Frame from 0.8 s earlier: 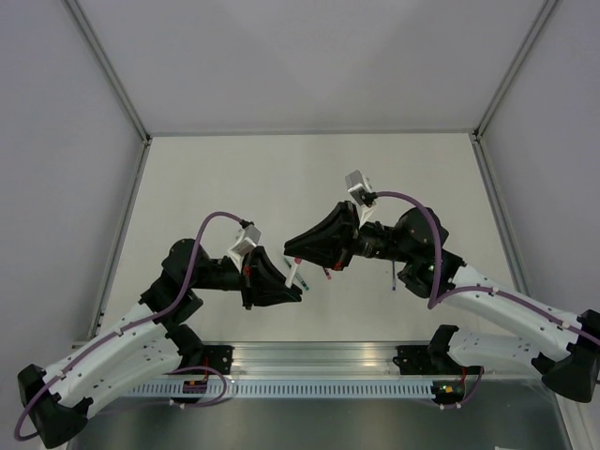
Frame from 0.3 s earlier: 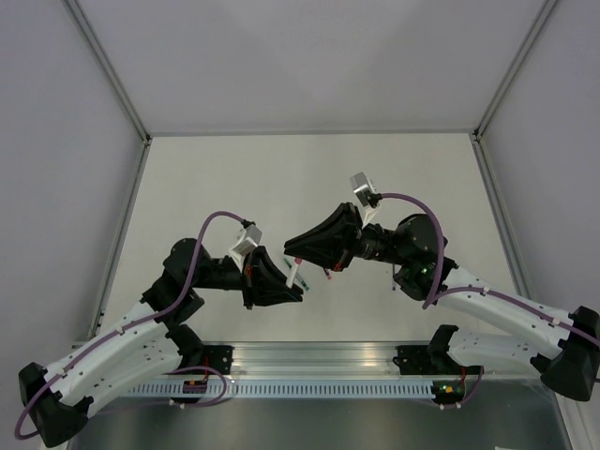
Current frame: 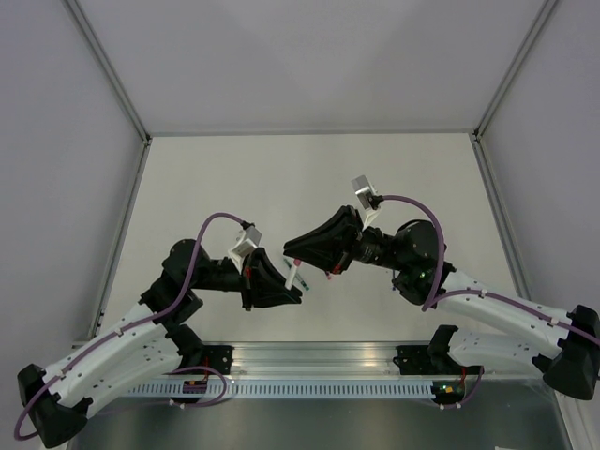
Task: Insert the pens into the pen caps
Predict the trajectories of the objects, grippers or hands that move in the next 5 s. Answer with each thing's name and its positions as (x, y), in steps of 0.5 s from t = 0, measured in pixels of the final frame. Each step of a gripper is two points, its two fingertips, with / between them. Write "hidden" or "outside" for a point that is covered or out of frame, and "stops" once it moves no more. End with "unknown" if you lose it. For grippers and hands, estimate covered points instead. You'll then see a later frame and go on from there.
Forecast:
white highlighter pen with pink end: (291, 278) (287, 283) (282, 290) (272, 298) (265, 302) (270, 300) (275, 274) (291, 248) (270, 253) (270, 262) (281, 265)
pink pen cap: (298, 260) (295, 264) (289, 271) (284, 280) (267, 283) (278, 284) (280, 254) (293, 229) (266, 230) (261, 241) (270, 246)
robot's left gripper: (302, 292)/(301, 294) (298, 295)/(298, 297) (293, 304)/(293, 306) (284, 309)/(283, 312) (281, 315)/(280, 317) (282, 311)/(281, 313) (291, 279)/(291, 281) (303, 253)/(304, 254) (273, 256)/(274, 255) (274, 274)/(275, 273) (281, 270)/(291, 262)
robot's right gripper: (284, 250)/(284, 249) (278, 252)/(278, 251) (273, 265)/(273, 264) (267, 274)/(267, 272) (248, 278)/(248, 277) (262, 278)/(262, 276) (267, 286)/(277, 264) (376, 258)/(391, 244) (385, 264)/(404, 255) (391, 264)/(409, 257) (391, 263)/(410, 256)

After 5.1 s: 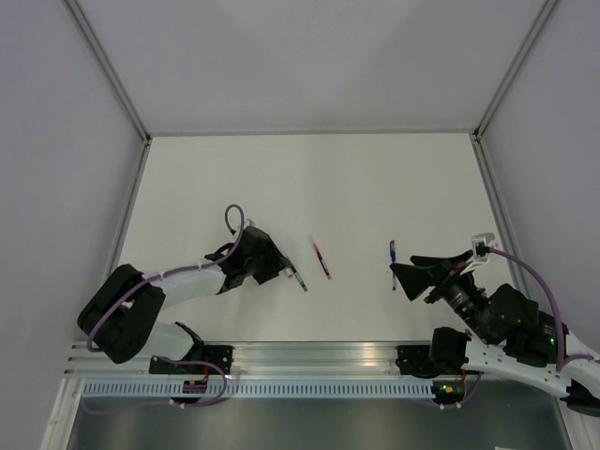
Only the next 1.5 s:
robot's left gripper: (279, 272)/(290, 264) (264, 243)/(290, 238) (272, 240)/(293, 251) (269, 245)/(290, 259)
robot's right gripper: (391, 263)/(410, 256) (348, 267)/(377, 257) (346, 250)/(378, 245) (348, 243)/(376, 242)

